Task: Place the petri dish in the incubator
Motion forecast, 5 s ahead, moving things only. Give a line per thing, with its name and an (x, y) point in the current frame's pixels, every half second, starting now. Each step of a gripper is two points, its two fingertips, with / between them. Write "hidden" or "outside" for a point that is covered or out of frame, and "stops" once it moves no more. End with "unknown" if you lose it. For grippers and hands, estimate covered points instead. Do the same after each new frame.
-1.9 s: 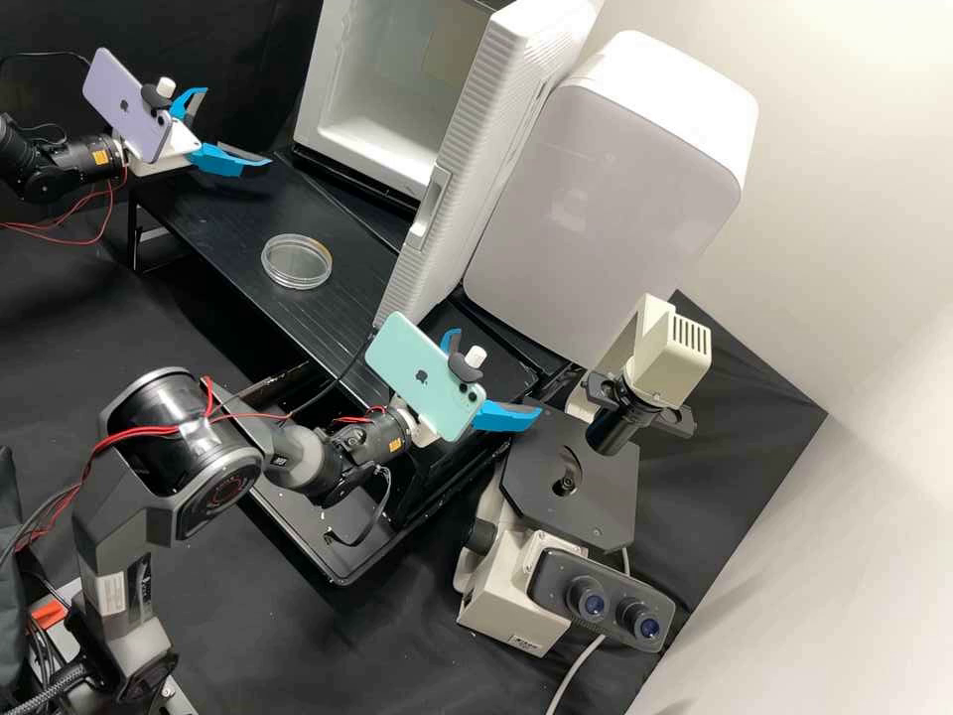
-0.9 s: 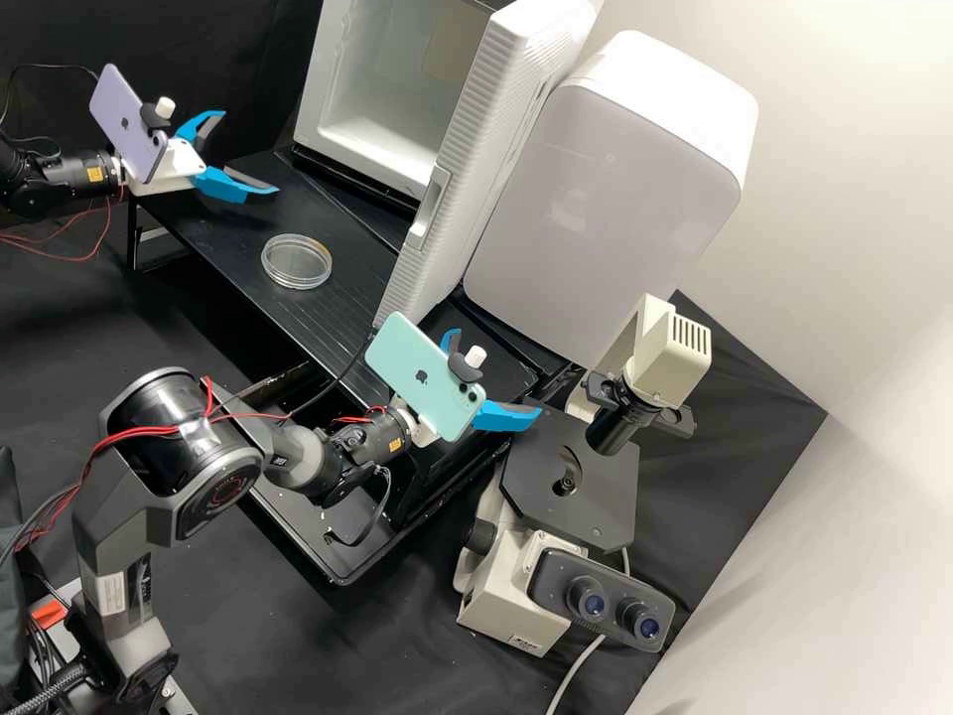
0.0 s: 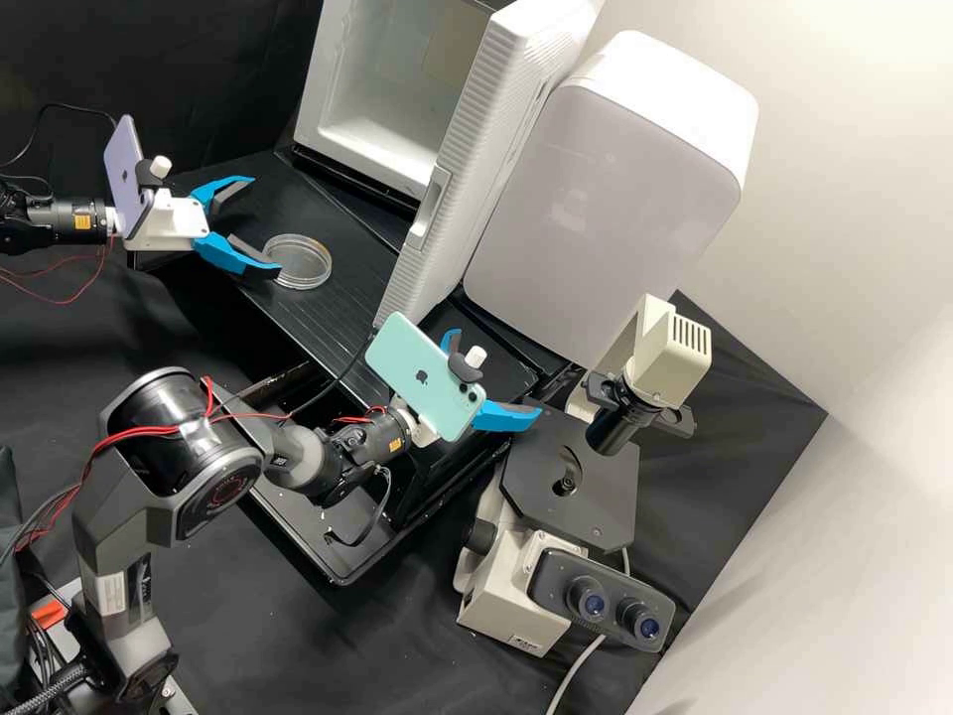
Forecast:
left gripper: (283, 267)/(256, 179) (284, 288)/(265, 207) (287, 297)/(272, 221) (292, 288)/(275, 214) (297, 289)/(279, 215) (302, 292)/(284, 217) (307, 296)/(289, 219) stops

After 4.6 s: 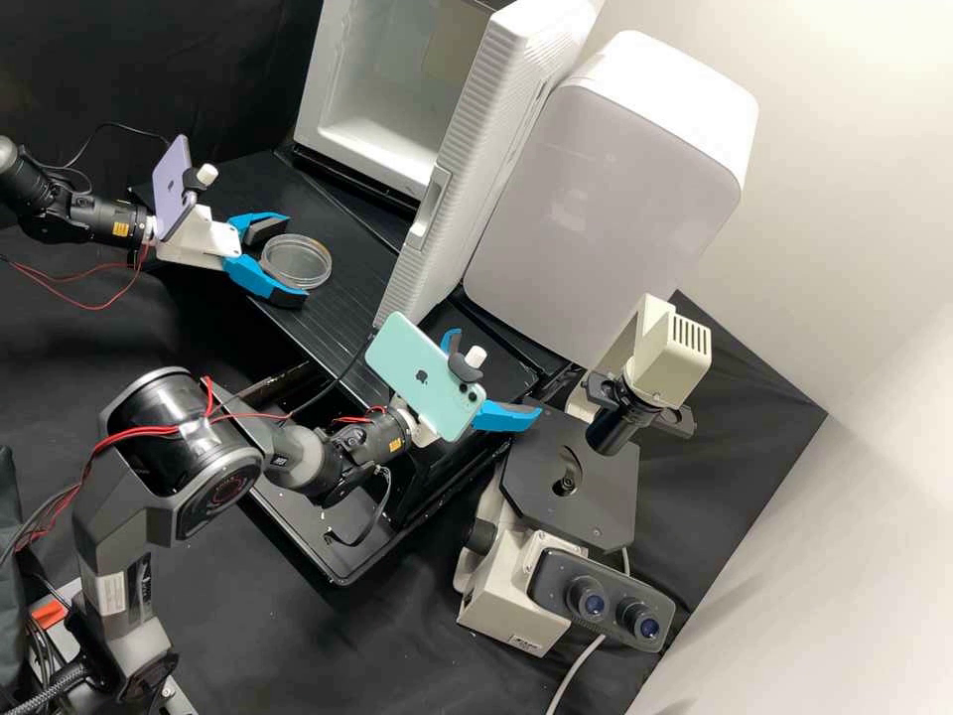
clear petri dish: (296, 262) (296, 262) (296, 262) (298, 261) (299, 256) (299, 256) (298, 235) (308, 194) (329, 165) (350, 137) (369, 127)
left gripper: (308, 296)/(290, 219) (309, 296)/(290, 219) (310, 296)/(290, 219) (313, 284)/(293, 220) (314, 276)/(298, 222) (314, 276)/(298, 222) (313, 255)/(296, 202) (325, 215)/(302, 160) (349, 185)/(320, 133) (373, 155)/(338, 105) (395, 144)/(354, 96)

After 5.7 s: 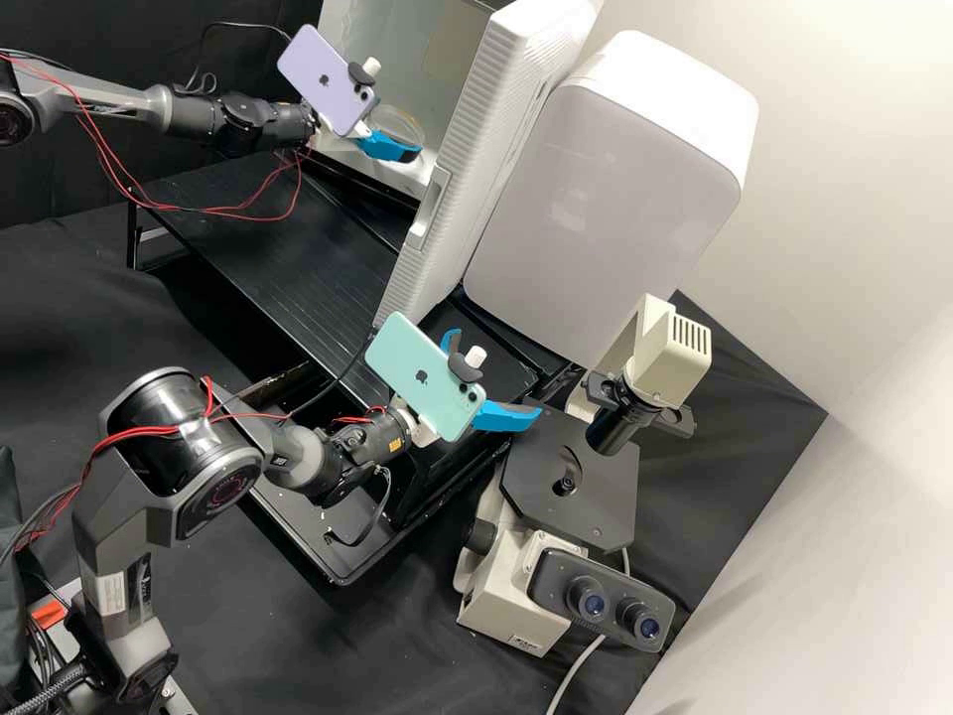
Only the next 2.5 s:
clear petri dish: (392, 131) (405, 149) (411, 152) stops
left gripper: (423, 147)/(374, 100) (436, 164)/(388, 119) (442, 165)/(393, 124) stops

